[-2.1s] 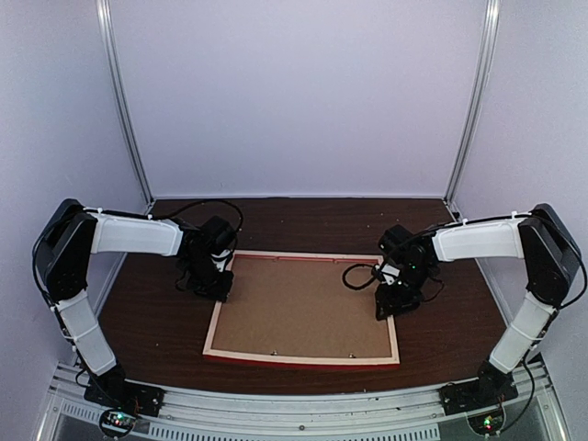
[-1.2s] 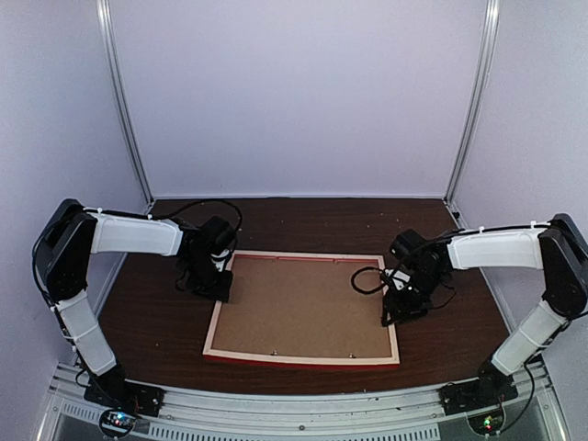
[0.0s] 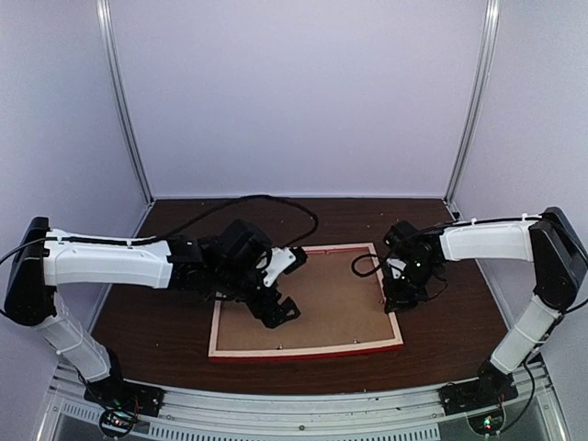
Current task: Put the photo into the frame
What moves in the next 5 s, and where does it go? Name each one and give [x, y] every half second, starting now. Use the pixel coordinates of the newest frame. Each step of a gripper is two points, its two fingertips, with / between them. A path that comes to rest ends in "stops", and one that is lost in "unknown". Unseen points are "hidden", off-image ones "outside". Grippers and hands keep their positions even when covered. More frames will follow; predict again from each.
red picture frame with photo: [302, 297] [297, 285] [296, 285] [295, 284] [291, 283] [286, 277] [277, 265] [266, 249] [256, 240] [251, 251] [254, 257]
robot's left gripper: [276, 288]/[298, 315] [309, 311]/[318, 351] [312, 312]/[316, 350] [307, 313]/[310, 337] [302, 312]/[304, 332] [299, 308]/[300, 319] [300, 284]/[301, 295] [289, 236]/[291, 246] [257, 205]/[260, 213] [255, 213]/[256, 221] [263, 221]/[263, 229]
robot's right gripper: [386, 310]/[391, 311] [382, 294]/[387, 295] [380, 296]/[385, 297] [379, 295]/[384, 295] [376, 300]/[381, 301] [373, 298]/[385, 300] [390, 255]/[404, 257] [398, 219]/[413, 223] [385, 203]/[403, 203] [362, 196]/[377, 181] [349, 224]/[358, 197]

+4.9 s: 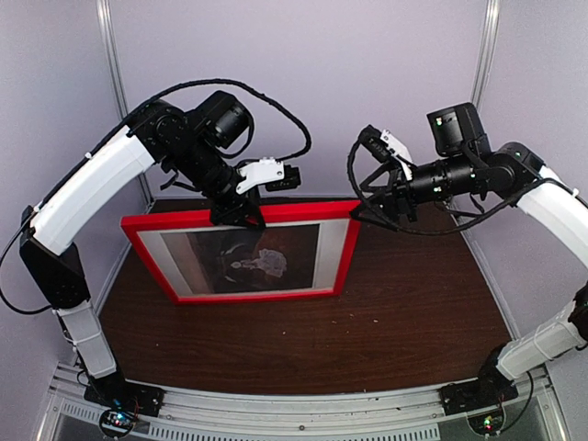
red picture frame with photo: [253, 256] [258, 257] [262, 258] [268, 255] [275, 247] [282, 240] [300, 234] [319, 228] [311, 236] [311, 244] [315, 255]
robot's left gripper: [262, 220]/[262, 228] [268, 224]/[267, 231] [273, 223]/[272, 231] [273, 224]/[272, 232] [272, 204]/[274, 230] [229, 144]/[252, 180] [220, 160]/[248, 191] [223, 182]/[251, 211] [224, 190]/[252, 218] stops
robot's right gripper: [351, 215]/[361, 189] [342, 236]/[349, 211] [344, 237]/[347, 219] [348, 233]/[349, 223] [346, 230]/[348, 221] [356, 212]/[360, 207] [374, 201]/[380, 203] [375, 226]/[380, 230] [365, 251]/[369, 256] [368, 271]/[374, 278] [370, 290]/[379, 301]

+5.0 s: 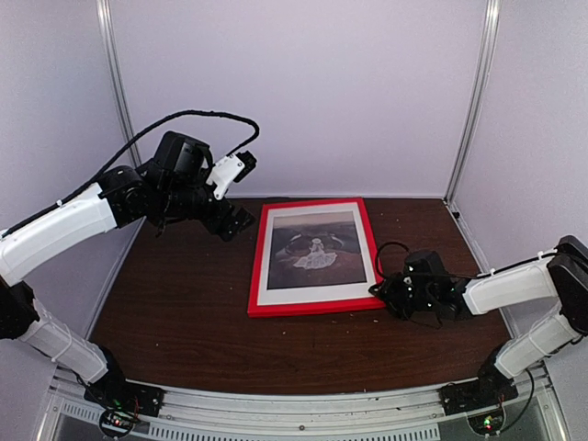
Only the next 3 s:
robot's left gripper: [225, 193]/[253, 220] [226, 194]/[253, 221] [222, 201]/[250, 227] [177, 222]/[210, 232] [154, 235]/[188, 239] [149, 236]/[184, 239] [150, 239]/[184, 243]
robot's right gripper: [370, 290]/[379, 301] [372, 296]/[383, 309] [385, 272]/[410, 283] [393, 224]/[430, 221] [390, 224]/[426, 215] [394, 225]/[430, 218] [395, 231]/[431, 224]

